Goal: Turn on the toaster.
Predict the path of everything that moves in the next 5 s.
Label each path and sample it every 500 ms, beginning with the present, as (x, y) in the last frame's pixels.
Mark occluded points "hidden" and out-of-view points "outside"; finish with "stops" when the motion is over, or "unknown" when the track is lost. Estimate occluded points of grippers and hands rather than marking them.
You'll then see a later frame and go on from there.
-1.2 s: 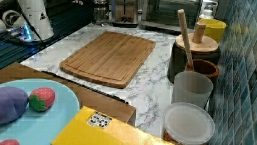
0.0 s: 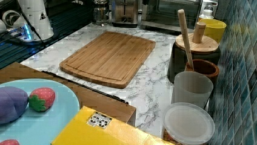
black toaster lever: (124, 3) (124, 3) (124, 3) (124, 3) (124, 3) (124, 3) (124, 6) (124, 9) (124, 11) (124, 13) (124, 15)

